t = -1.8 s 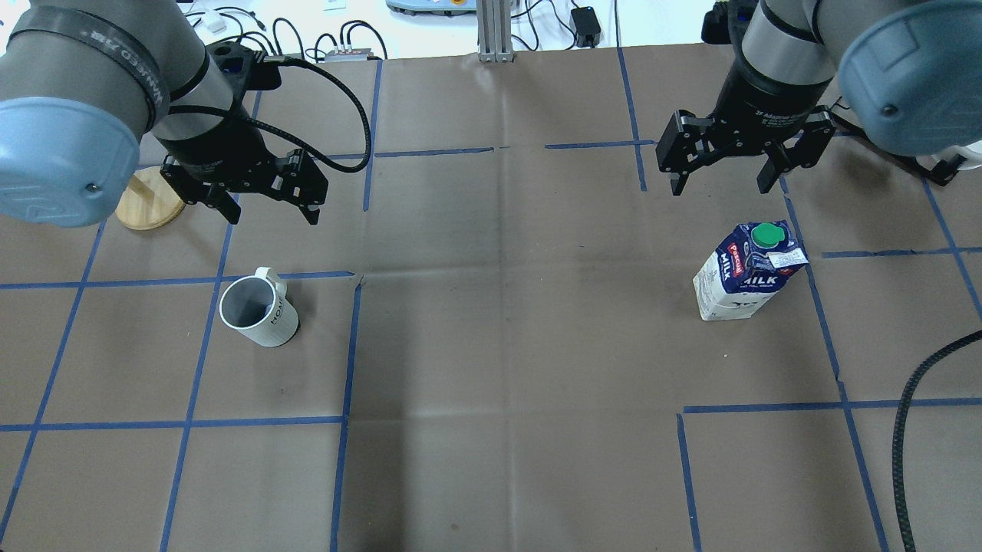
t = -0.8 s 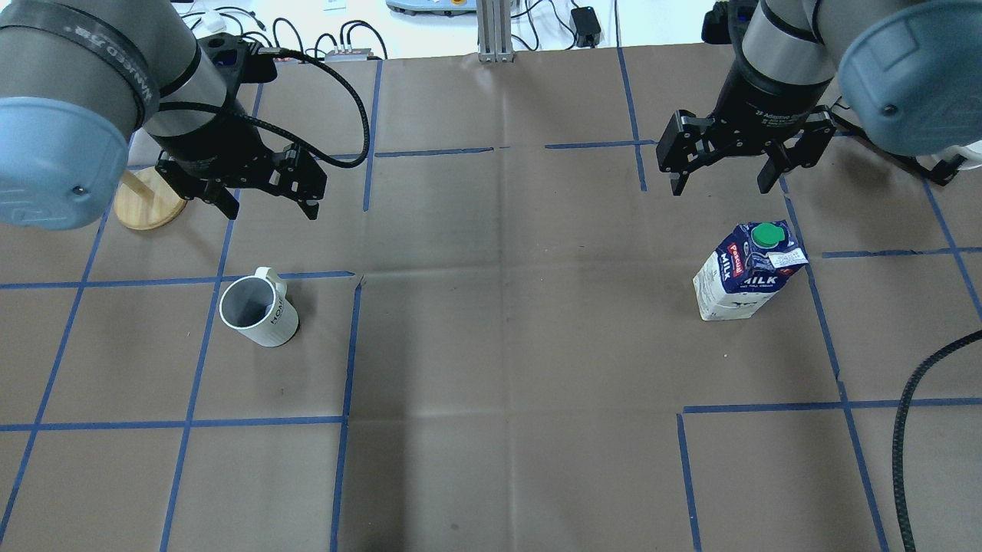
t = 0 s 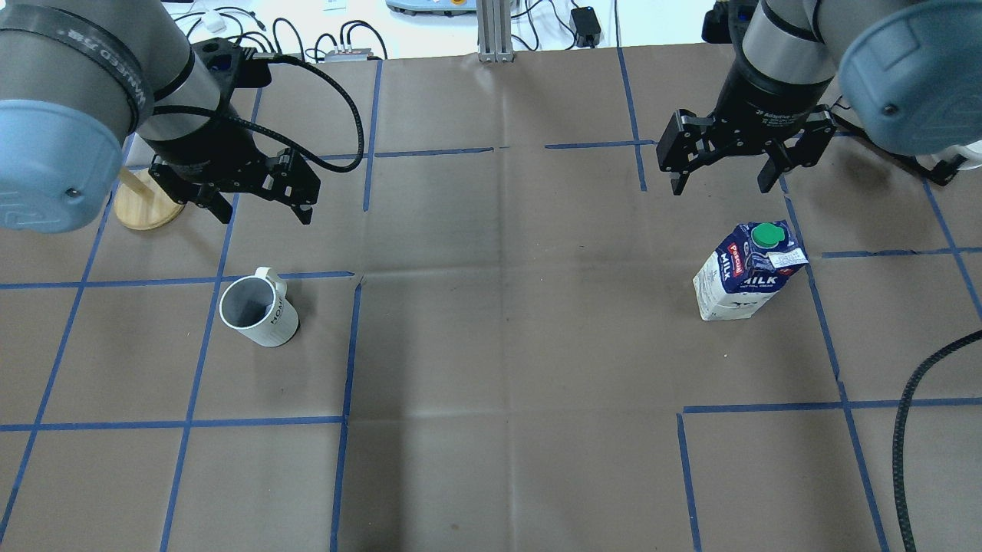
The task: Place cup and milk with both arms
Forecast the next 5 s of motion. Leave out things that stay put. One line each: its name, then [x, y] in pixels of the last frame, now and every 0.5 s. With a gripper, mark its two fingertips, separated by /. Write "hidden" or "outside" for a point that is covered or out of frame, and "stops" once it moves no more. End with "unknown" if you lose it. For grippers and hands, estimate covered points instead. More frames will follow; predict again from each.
white mug: [259, 308] [259, 308] [259, 308] [259, 308] [259, 308] [259, 308] [258, 308] [290, 274] [329, 231] [369, 188] [435, 170]
robot's left gripper: [231, 220]/[304, 220] [204, 234]/[271, 236] [184, 259]/[245, 264] [188, 277]/[242, 284] [187, 287]/[240, 294] [200, 299]/[245, 303] [219, 307]/[239, 309] [230, 300]/[232, 300] [270, 245]/[272, 245] [342, 187]/[344, 188] [416, 165]/[418, 165]

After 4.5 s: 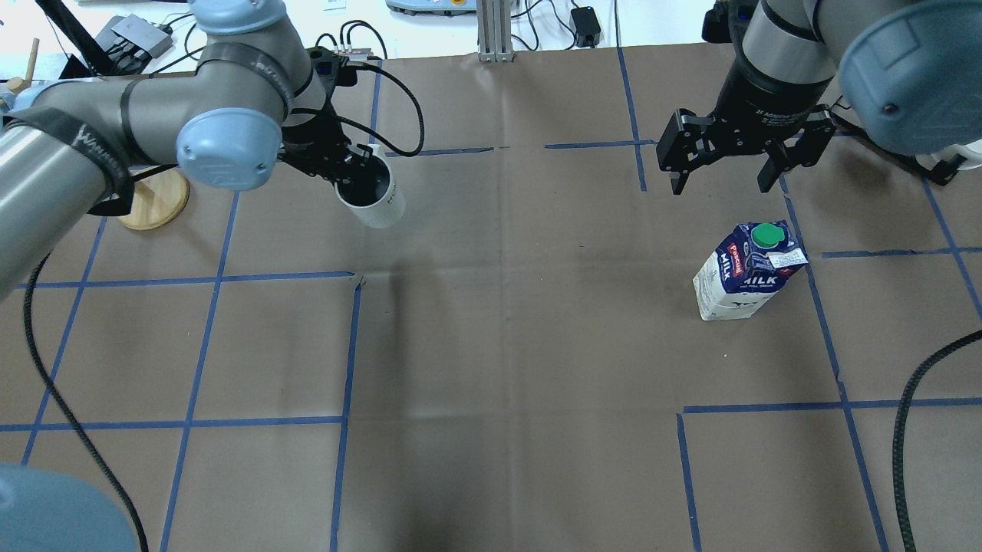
white mug: [370, 187] [436, 170] [473, 167] [472, 177] stops
robot's left gripper: [343, 187]/[345, 187] [417, 165]/[419, 165] [450, 164]/[452, 164] [445, 175]/[447, 175] [445, 178]/[447, 178] [438, 179]/[453, 180] [418, 172]/[467, 173] [390, 152]/[448, 155] [324, 164]/[393, 167] [263, 224]/[338, 224] [263, 236]/[337, 233]
robot's right gripper: [679, 187]/[759, 186] [679, 188]/[758, 186] [679, 187]/[758, 186] [680, 188]/[759, 186] [680, 189]/[759, 186] [679, 188]/[759, 186] [680, 188]/[759, 186] [680, 189]/[759, 186] [701, 203]/[779, 195] [776, 219]/[854, 211] [774, 216]/[848, 206]

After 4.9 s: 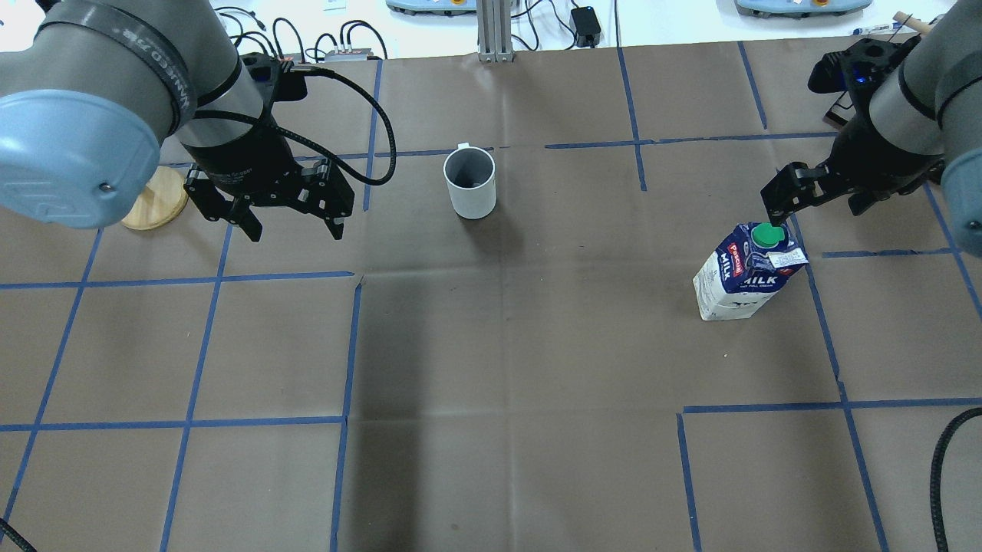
blue and white milk carton: [747, 271] [747, 271] [747, 271] [746, 272] [746, 272] [747, 264] [750, 225] [729, 178] [643, 142] [559, 138] [528, 151]
robot's right gripper: [776, 217]/[851, 207] [754, 214]/[823, 206] [737, 227]/[800, 220] [728, 240]/[788, 233] [738, 241]/[774, 236] [743, 233]/[773, 229] [759, 196]/[792, 192] [726, 139]/[758, 136] [613, 93]/[643, 93] [533, 99]/[562, 100] [522, 109]/[550, 110]

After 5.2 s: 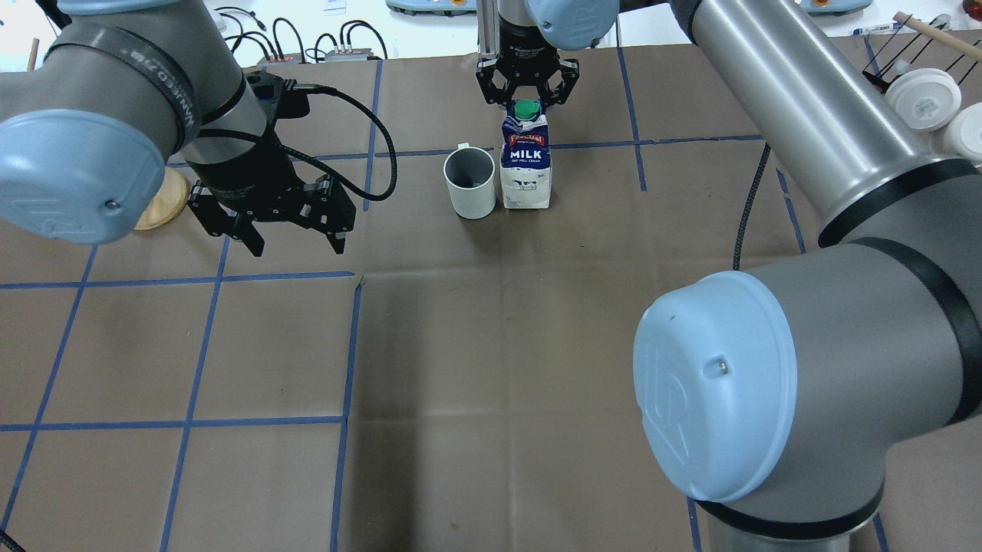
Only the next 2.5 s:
robot's right gripper: [517, 117]/[544, 118] [508, 125]/[544, 125] [505, 106]/[563, 106] [529, 84]/[591, 77] [603, 106]/[676, 95] [665, 175]/[747, 166]

